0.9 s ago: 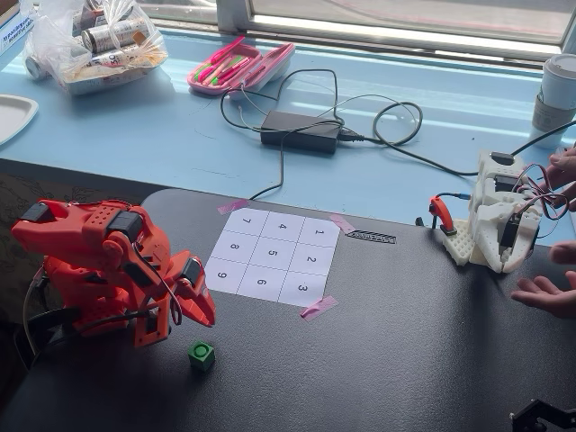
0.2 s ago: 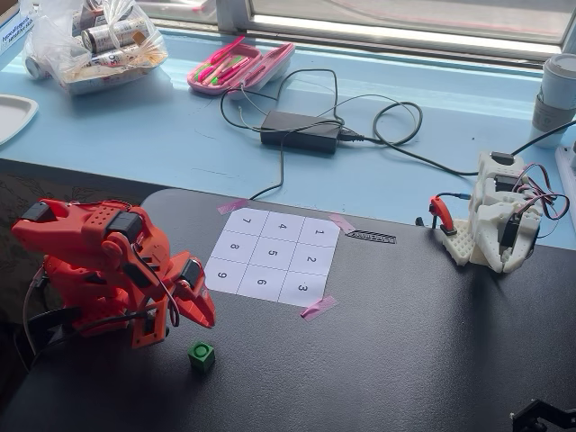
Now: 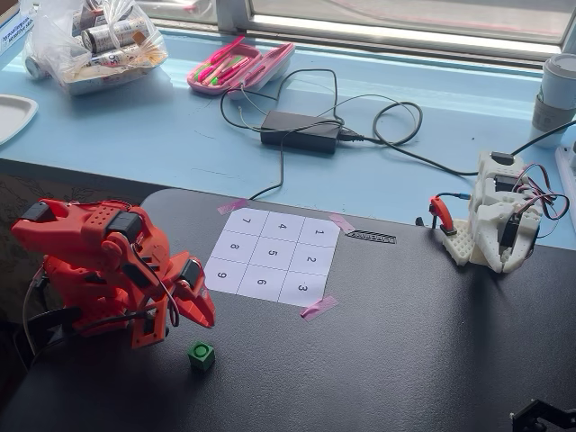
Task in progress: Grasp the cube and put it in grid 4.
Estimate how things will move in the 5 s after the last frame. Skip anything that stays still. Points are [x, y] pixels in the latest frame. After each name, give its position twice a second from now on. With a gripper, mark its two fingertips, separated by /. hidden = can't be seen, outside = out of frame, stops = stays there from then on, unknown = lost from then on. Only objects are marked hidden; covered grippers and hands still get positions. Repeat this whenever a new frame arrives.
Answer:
green cube: [202, 356] [202, 356] [202, 356] [202, 356] [202, 356] [201, 356] [201, 356] [200, 356] [196, 354] [234, 318] hidden
left gripper: [209, 328]/[214, 325] [209, 328]/[214, 325] [203, 330]/[212, 328] [200, 327]/[224, 325] [194, 327]/[229, 330] [188, 334]/[226, 346] [186, 344]/[224, 358] [185, 353]/[220, 366] [185, 356]/[209, 362] [224, 318]/[245, 323] [265, 235]/[285, 236]

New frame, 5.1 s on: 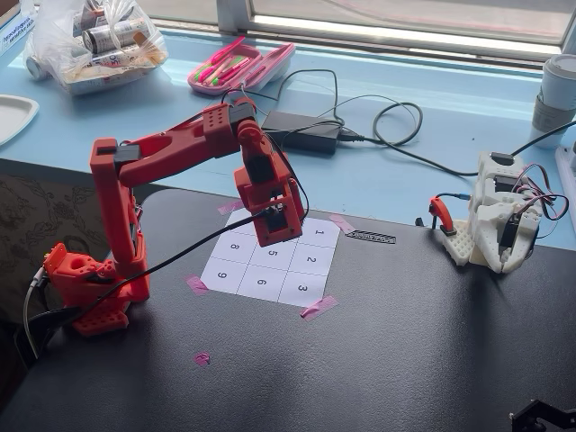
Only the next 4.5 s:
green cube: hidden [278, 210] [277, 220] [278, 224] stops
left gripper: [273, 217]/[292, 217] [273, 218]/[291, 210] [272, 228]/[289, 217] [270, 230]/[291, 219] [270, 216]/[301, 198] [263, 226]/[285, 209] [235, 294]/[240, 290] [230, 311]/[234, 307] [227, 318]/[231, 314] [227, 318]/[231, 315]

